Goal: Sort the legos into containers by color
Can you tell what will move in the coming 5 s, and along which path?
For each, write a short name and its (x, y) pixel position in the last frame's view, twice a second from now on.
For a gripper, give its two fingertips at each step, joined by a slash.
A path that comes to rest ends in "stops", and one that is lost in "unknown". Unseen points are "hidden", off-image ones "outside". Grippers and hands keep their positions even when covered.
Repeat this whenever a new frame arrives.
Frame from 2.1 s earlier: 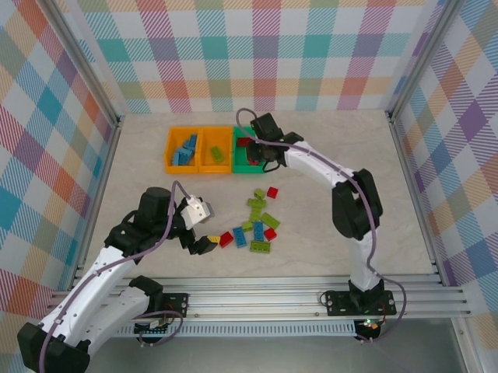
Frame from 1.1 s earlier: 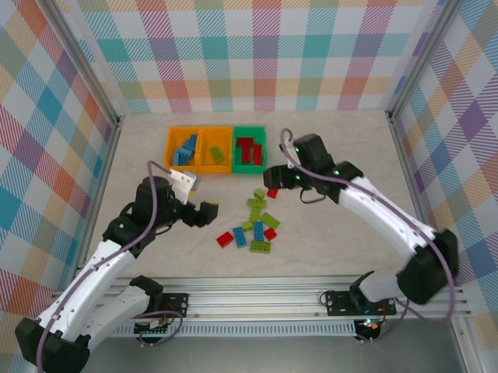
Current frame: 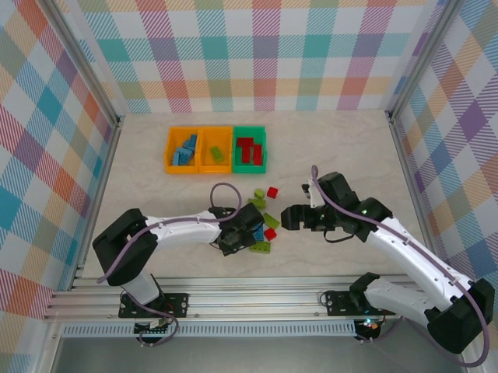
robot's left gripper: (232, 247)/(247, 241) (237, 240)/(245, 237) (194, 161)/(202, 158) (181, 150)/(193, 144) (199, 152)/(213, 149) (202, 212)/(218, 235) (204, 212)/(217, 241) (205, 211)/(217, 240) (204, 211)/(217, 240) (201, 209)/(215, 237) (194, 203)/(211, 230)
robot's right gripper: (282, 221)/(303, 221) (281, 222)/(301, 223) (281, 216)/(302, 218) (284, 214)/(305, 216) (282, 212)/(303, 216) (255, 191)/(272, 191) (253, 196)/(264, 193) (247, 191)/(263, 186) (250, 192)/(260, 189) (248, 187)/(257, 185) (225, 136)/(234, 134)

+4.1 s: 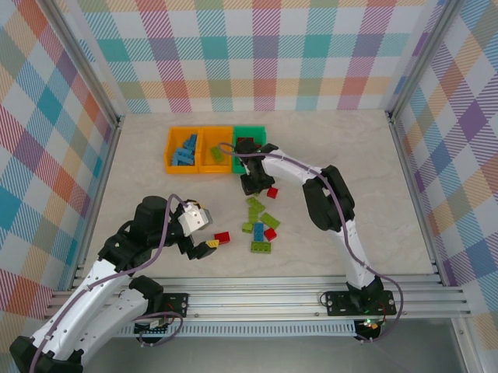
small green lego brick: (256, 191) hidden hidden (223, 154) (224, 160) hidden hidden (224, 162) stops
small red lego brick: (272, 192) (272, 192) (272, 192) (272, 192) (272, 192) hidden hidden (272, 192) (270, 187) (268, 183) (258, 171)
robot's left gripper: (204, 211)/(217, 240) (199, 206)/(214, 234) (193, 203)/(211, 230) (193, 203)/(210, 230) (194, 202)/(211, 229) (195, 200)/(215, 222) (215, 185)/(241, 191) (227, 208)/(243, 227) (222, 218)/(231, 245) (212, 218)/(221, 248) (212, 216)/(222, 246)
robot's right gripper: (250, 192)/(259, 189) (244, 180)/(253, 177) (222, 135)/(231, 133) (217, 146)/(228, 142) (220, 151)/(235, 142) (268, 176)/(291, 158) (273, 197)/(299, 196) (265, 183)/(283, 186) (270, 188)/(281, 191) (270, 189)/(276, 191) (253, 130)/(260, 132)

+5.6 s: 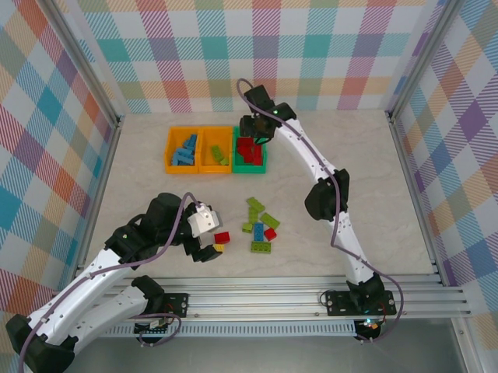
long green lego brick: (256, 204) (256, 204) (256, 204) hidden (253, 203) (237, 174) (223, 159) (217, 153) stops
long green lego brick: (253, 215) (253, 215) (253, 215) (251, 216) (243, 217) (239, 218) (239, 218) (239, 218) hidden hidden hidden
small green lego brick: (247, 228) (247, 228) (247, 228) (246, 229) (237, 248) (230, 261) stops
robot's left gripper: (212, 215)/(222, 245) (210, 209)/(227, 232) (236, 202)/(258, 196) (247, 209)/(261, 205) (251, 202)/(255, 201) (233, 164)/(236, 163) (206, 134)/(213, 130) (216, 156)/(227, 151) (243, 228)/(259, 224) (249, 233)/(263, 231) (250, 233)/(257, 231)
robot's right gripper: (245, 130)/(259, 131) (269, 163)/(284, 160) (290, 201)/(311, 198) (292, 205)/(314, 202) (291, 206)/(313, 203) (289, 204)/(312, 202) (286, 204)/(309, 203) (287, 200)/(311, 200) (290, 203)/(314, 205) stops

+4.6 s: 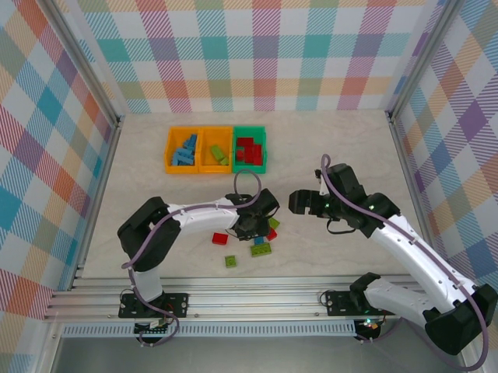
long blue lego brick: (258, 235) (252, 233) (204, 174) (183, 149) stops
robot's left gripper: (249, 234)/(263, 231) (247, 229)/(255, 228) (203, 152)/(209, 149) (176, 146)/(187, 140) (187, 151)/(200, 145) (206, 214)/(217, 233) (216, 227)/(221, 255) (209, 216)/(218, 247) (206, 213)/(217, 243) (206, 214)/(217, 244) (204, 210)/(218, 238)
robot's right gripper: (292, 202)/(317, 204) (289, 203)/(312, 205) (278, 207)/(299, 208) (282, 207)/(303, 208) (276, 216)/(298, 215) (263, 229)/(284, 219) (270, 225)/(280, 219) (249, 203)/(255, 200) (225, 153)/(231, 151) (218, 147)/(230, 143) (243, 175)/(256, 170)

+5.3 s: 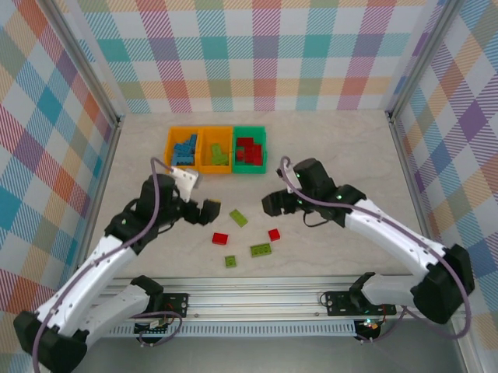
red lego brick: (220, 239) (220, 239) (217, 242) hidden hidden (242, 147) stops
small red lego brick: (274, 235) (274, 235) (274, 235) (274, 235) (274, 235) hidden hidden (274, 235) hidden hidden (254, 152)
robot's left gripper: (192, 192)/(217, 203) (202, 232)/(230, 229) (211, 239)/(226, 238) (230, 193)/(243, 192) (242, 141)/(260, 141) (225, 154)/(245, 150) (205, 204)/(226, 200) (198, 202)/(217, 210) (197, 209)/(215, 229) (195, 205)/(216, 229) (190, 201)/(218, 208)
robot's right gripper: (265, 203)/(282, 197) (269, 224)/(292, 220) (270, 226)/(293, 223) (267, 219)/(290, 219) (273, 213)/(296, 213) (275, 219)/(299, 219) (268, 238)/(289, 233) (268, 234)/(279, 231) (261, 197)/(269, 195) (257, 150)/(265, 149) (252, 147)/(265, 145)

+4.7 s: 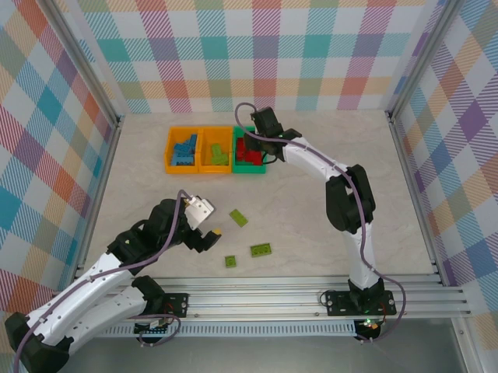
long green lego brick: (239, 218) (239, 218) (239, 218) (238, 219) (221, 163) (221, 148) (224, 148) stops
long green lego brick: (261, 249) (261, 249) (261, 249) (261, 249) (261, 249) (261, 249) (261, 249) (261, 249) (261, 249) (257, 225) (237, 184)
robot's left gripper: (195, 206)/(216, 229) (202, 213)/(226, 205) (231, 219)/(247, 209) (235, 221)/(240, 219) (222, 157)/(228, 154) (210, 141)/(223, 135) (218, 157)/(234, 153) (252, 228)/(268, 246) (256, 243)/(264, 258) (257, 243)/(261, 249) (221, 158)/(229, 160)
robot's right gripper: (249, 140)/(261, 139) (263, 162)/(280, 159) (281, 208)/(301, 206) (283, 209)/(304, 208) (282, 207)/(303, 207) (283, 205)/(305, 205) (283, 208)/(306, 209) (294, 211)/(321, 215) (299, 212)/(325, 218) (298, 212)/(324, 218) (281, 208)/(302, 212)

